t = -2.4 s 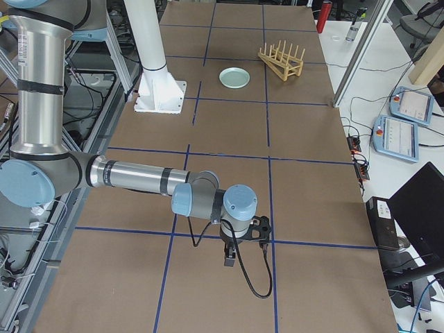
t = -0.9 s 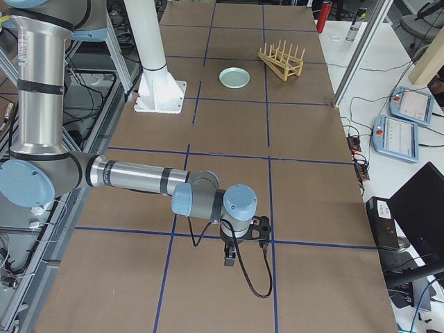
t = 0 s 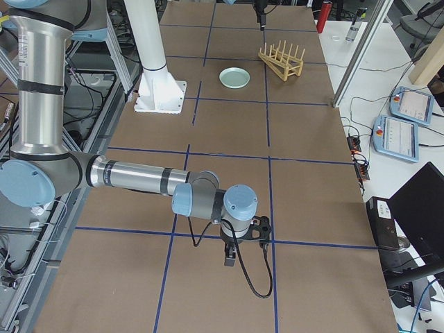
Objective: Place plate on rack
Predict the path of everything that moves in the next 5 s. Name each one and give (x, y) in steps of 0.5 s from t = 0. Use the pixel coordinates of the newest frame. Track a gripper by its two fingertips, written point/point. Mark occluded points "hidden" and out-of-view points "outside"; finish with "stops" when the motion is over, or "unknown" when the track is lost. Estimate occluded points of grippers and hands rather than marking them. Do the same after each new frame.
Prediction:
pale green plate: (234, 78) (234, 78) (234, 78) (234, 78) (234, 78) (235, 77) (237, 71) (239, 65) (249, 48) (272, 26) (294, 11)
robot's left gripper: (258, 26)/(261, 34) (250, 52)/(255, 61) (247, 69)/(252, 79) (242, 79)/(246, 87) (240, 83)/(242, 87) (238, 85)/(240, 89) (237, 87)/(238, 89) (240, 84)/(240, 84) (252, 56)/(252, 57) (281, 19)/(282, 19) (298, 4)/(298, 4)

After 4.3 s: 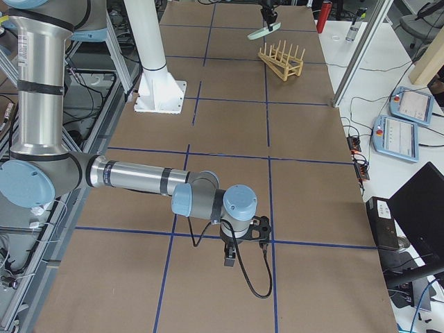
pale green plate: (264, 31) (286, 16) (297, 16) (301, 24) (301, 29) (299, 33) (297, 37) (296, 39) (295, 41) (294, 43) (294, 46)
robot's left gripper: (271, 33)/(271, 33) (293, 4)/(294, 4) (306, 7)/(306, 7) (304, 18)/(304, 18) (299, 21)/(299, 21) (299, 25)/(299, 25) (297, 31)/(297, 31) (296, 32)/(296, 32) (295, 36)/(295, 36) (294, 38)/(294, 37) (291, 39)/(294, 33)

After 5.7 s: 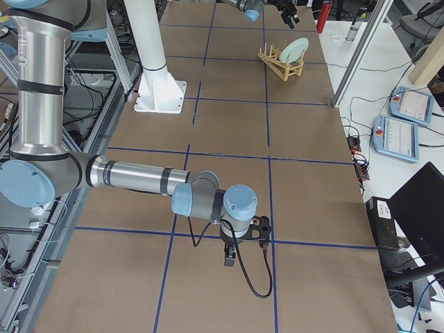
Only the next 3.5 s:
robot's left gripper: (292, 32)/(296, 27) (289, 18)/(291, 22) outside/(279, 3) outside outside outside outside outside/(258, 0)

